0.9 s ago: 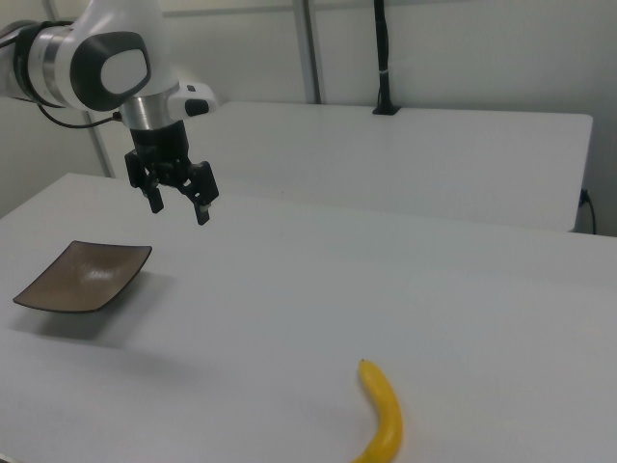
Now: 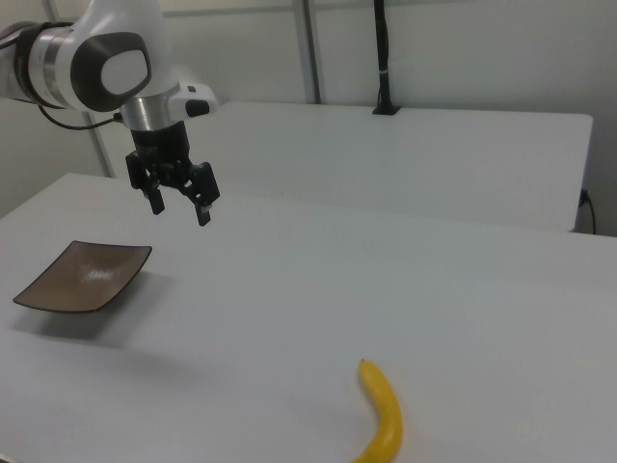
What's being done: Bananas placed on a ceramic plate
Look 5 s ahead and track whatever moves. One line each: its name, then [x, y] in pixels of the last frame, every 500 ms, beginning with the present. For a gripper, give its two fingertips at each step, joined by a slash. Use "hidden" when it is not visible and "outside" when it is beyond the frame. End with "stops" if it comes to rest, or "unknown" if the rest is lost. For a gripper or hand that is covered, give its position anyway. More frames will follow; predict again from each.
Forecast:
yellow banana: [387, 420] [387, 420] [387, 420] [387, 420] [387, 420] [387, 420] [383, 417] [365, 405] [347, 392] [296, 356] [232, 311]
gripper: [204, 224]/[162, 214] [221, 235]/[177, 232] [289, 252]/[240, 251] [357, 305]/[302, 305] [386, 354]/[329, 354] [416, 400]/[359, 401] [408, 423]/[377, 423] [403, 425]/[384, 426] [378, 405]/[359, 404] [326, 355]/[308, 353] [256, 302]/[241, 299]

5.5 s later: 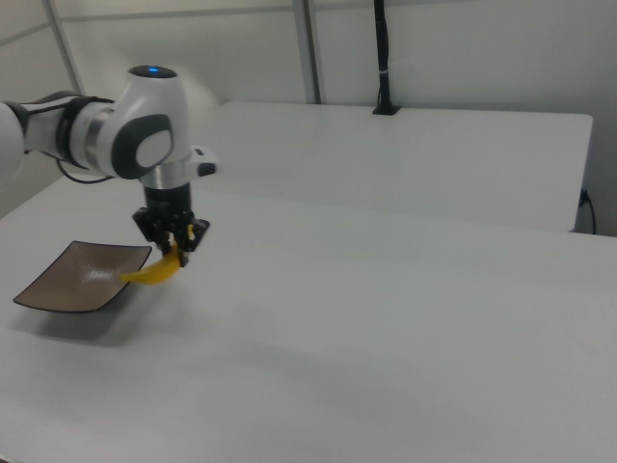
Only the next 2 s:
yellow banana: [167, 264] [147, 266] [128, 268] [109, 270] [95, 275]
gripper: [186, 266]/[171, 263] [125, 250]/[112, 246] [102, 255]/[83, 248] [112, 245]/[76, 231] [126, 250]/[86, 247]

